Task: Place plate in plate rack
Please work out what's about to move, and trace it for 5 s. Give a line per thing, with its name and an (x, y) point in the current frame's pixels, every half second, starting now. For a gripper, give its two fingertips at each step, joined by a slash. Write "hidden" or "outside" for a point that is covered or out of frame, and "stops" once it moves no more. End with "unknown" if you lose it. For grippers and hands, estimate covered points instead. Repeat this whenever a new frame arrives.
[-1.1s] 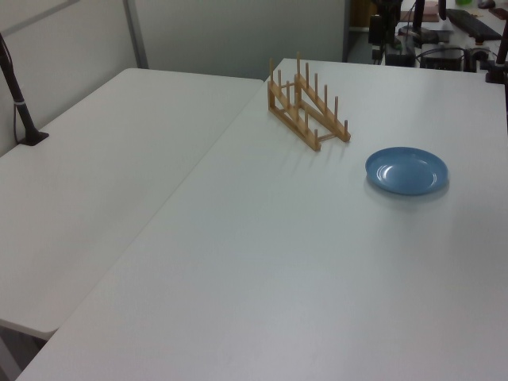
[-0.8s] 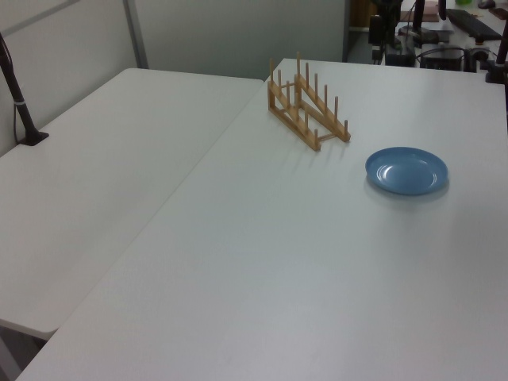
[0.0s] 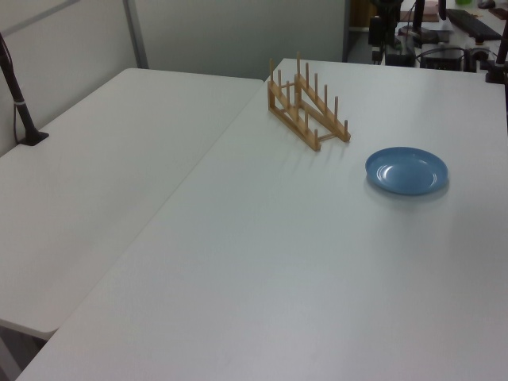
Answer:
blue plate: (406, 171) (406, 171) (406, 171) (407, 171) (407, 168) (389, 151) (360, 86) (327, 39) (313, 34) (308, 46) (305, 57)
gripper: (389, 45)/(377, 60) (389, 58)/(385, 74) (396, 111)/(401, 125) (404, 140)/(407, 146) (404, 149)/(404, 150) (383, 124)/(384, 125) (364, 58)/(364, 59) (346, 14)/(345, 14) (336, 15)/(335, 15) (334, 30)/(333, 31) (330, 36)/(329, 37)

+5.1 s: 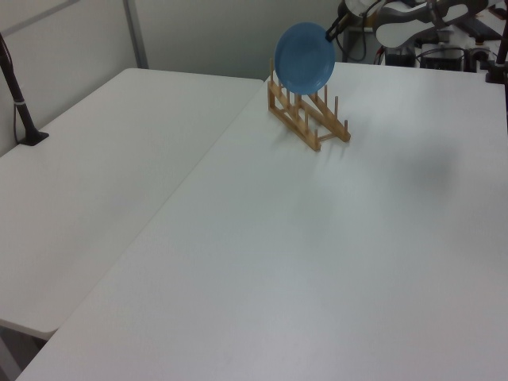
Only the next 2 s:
blue plate: (305, 59) (317, 75) stops
gripper: (330, 39)/(329, 40) (334, 37)/(325, 46) (332, 31)/(314, 48) (329, 45)/(306, 60) (366, 65)/(350, 82)

